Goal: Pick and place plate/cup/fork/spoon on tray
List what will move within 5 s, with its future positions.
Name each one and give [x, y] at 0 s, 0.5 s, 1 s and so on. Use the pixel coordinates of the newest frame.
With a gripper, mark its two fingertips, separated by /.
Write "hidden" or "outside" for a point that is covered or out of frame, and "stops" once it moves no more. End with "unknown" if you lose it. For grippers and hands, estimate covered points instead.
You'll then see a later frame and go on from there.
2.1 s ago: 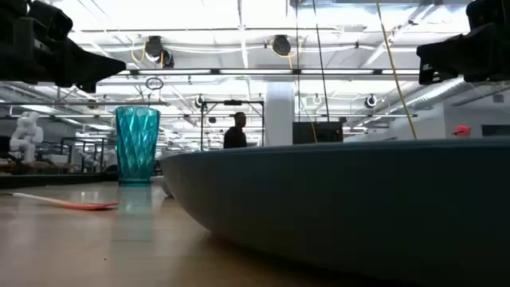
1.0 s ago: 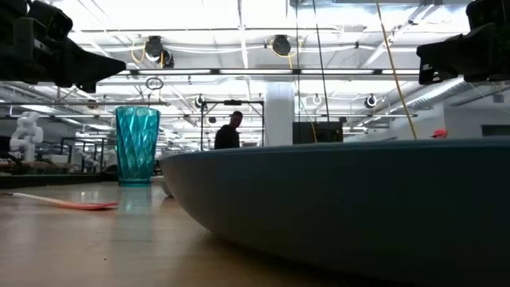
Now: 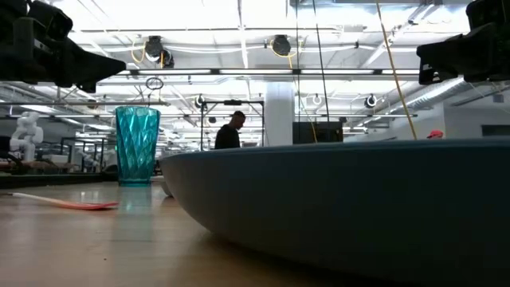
robot's left gripper: [125, 67]/[124, 67] [125, 67]/[124, 67] [125, 67]/[124, 67] [125, 67]/[124, 67] [125, 67]/[124, 66] [125, 65]/[124, 65] [125, 60]/[124, 59] [124, 49]/[124, 48] [129, 33]/[128, 31] outside [167, 15]/[167, 14]
robot's right gripper: [422, 62]/[422, 62] [422, 62]/[422, 62] [422, 62]/[422, 62] [421, 45]/[421, 45] outside outside outside outside [337, 5]/[336, 8] [338, 15]/[337, 17] outside

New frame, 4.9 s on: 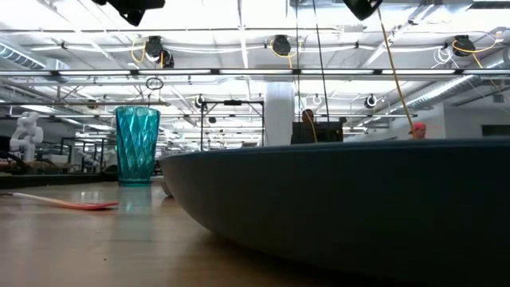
teal faceted cup: [137, 145] [137, 145] [137, 145] [137, 145] [137, 145] [137, 145] [137, 145] [152, 132] [193, 85] [223, 93] [221, 132]
robot's left gripper: [164, 7]/[163, 5] [161, 50]/[161, 49] [135, 67]/[134, 65] [144, 84]/[143, 86] [138, 98]/[140, 99] [137, 113]/[138, 115] [137, 123]/[136, 124] [150, 109]/[149, 109] [187, 57]/[187, 56] [222, 74]/[221, 74] [219, 114]/[219, 114]
robot's right gripper: outside [340, 37]/[339, 39] [343, 22]/[342, 25] [346, 38]/[345, 40] [355, 65]/[354, 66] stops

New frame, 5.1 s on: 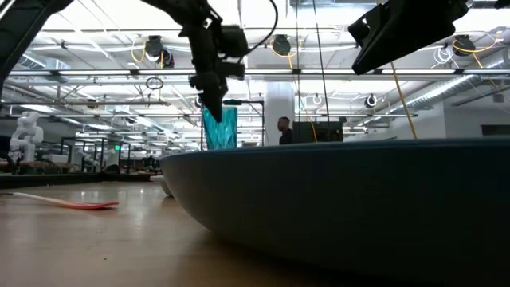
teal faceted cup: [221, 140] [219, 148] [223, 149] [227, 150] [228, 150] [227, 150] [227, 150] [227, 150] [227, 150] [227, 150] hidden
dark blue deep plate: [375, 209] [375, 209] [375, 209] [375, 209] [375, 209] [375, 209] [375, 209] [375, 209] [375, 209] [380, 205] [347, 108]
robot's left gripper: [218, 120]/[218, 120] [217, 129]/[217, 129] [219, 129]/[219, 129] [227, 126]/[227, 127] [220, 85]/[220, 85] [207, 61]/[203, 58] [195, 12]/[182, 1] outside outside outside outside
robot's right gripper: [357, 68]/[355, 69] [357, 68]/[355, 69] [357, 68]/[355, 69] [358, 68]/[356, 69] [346, 69]/[344, 70] [379, 18]/[372, 27] outside outside outside outside outside

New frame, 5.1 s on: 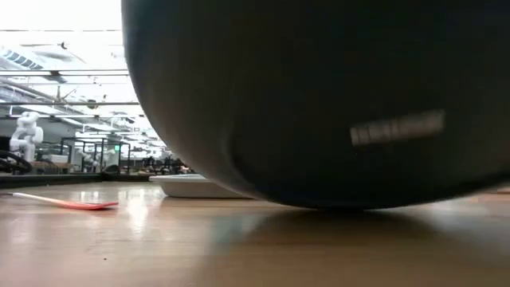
dark blue deep plate: [339, 84] [349, 20] [317, 36] [280, 56] [278, 86] [278, 120] [279, 152] [275, 163] [273, 173] [273, 177] [273, 177]
robot's left gripper: outside outside [141, 4]/[134, 3] [137, 60]/[134, 65] [151, 44]/[147, 44] [153, 51]/[150, 50] [153, 51]/[150, 50] [153, 51]/[150, 50] [153, 51]/[150, 50] [152, 50]/[148, 48] [136, 68]/[128, 63]
robot's right gripper: outside outside outside [305, 31]/[305, 31] [283, 60]/[283, 60] [284, 115]/[284, 115] [281, 152]/[281, 152] [277, 161]/[277, 160] [273, 163]/[272, 162] [255, 132]/[255, 132] [272, 107]/[272, 107]

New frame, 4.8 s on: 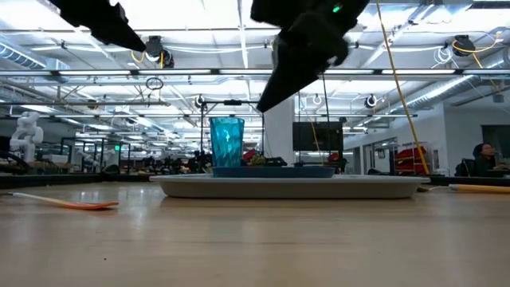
fork with orange handle: [53, 200] [53, 200] [53, 200] [75, 189] [97, 177] [119, 164] [140, 141] [168, 117] [185, 100] [202, 83] [202, 86]
robot's left gripper: [145, 50]/[140, 44] [75, 130]/[55, 127] [17, 172]/outside [18, 200]/outside [35, 204]/[31, 206] [108, 152]/[107, 153] [122, 147]/[122, 147] [158, 110]/[157, 110] [195, 66]/[195, 66] [186, 83]/[186, 83] [187, 80]/[186, 81]
robot's right gripper: [261, 110]/[261, 109] [288, 111]/[287, 110] [293, 97]/[292, 97] [299, 54]/[298, 55] [251, 9]/[251, 10] [203, 30]/[206, 32] [172, 95]/[183, 103] [164, 62]/[175, 80] [189, 76]/[200, 90] [193, 85]/[203, 95] [193, 84]/[194, 86]

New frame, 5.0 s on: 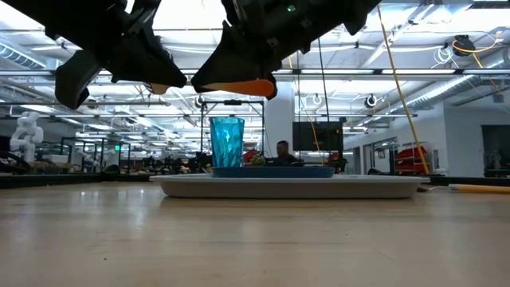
fork with orange handle: [202, 86] [205, 82] [209, 78] [215, 88] [250, 114] [256, 89] [276, 44] [288, 37] [302, 45] [308, 53] [308, 54]
robot's left gripper: [187, 80]/[186, 81] [195, 64]/[195, 64] [194, 67]/[193, 68] [195, 64]/[191, 73] [193, 22]/[189, 28] [176, 24]/[180, 9] [185, 43]/[190, 22] [191, 48]/[198, 22] [216, 64]/[224, 39] [225, 67]/[233, 41] [235, 69]/[242, 43]
robot's right gripper: [193, 84]/[194, 86] [191, 82]/[197, 92] [192, 85]/[194, 88] [204, 103]/[204, 103] [247, 130]/[247, 130] [253, 101]/[253, 101] [285, 41]/[285, 41] [280, 41]/[280, 41] [281, 55]/[281, 55] [284, 63]/[284, 63] [284, 64]/[284, 64]

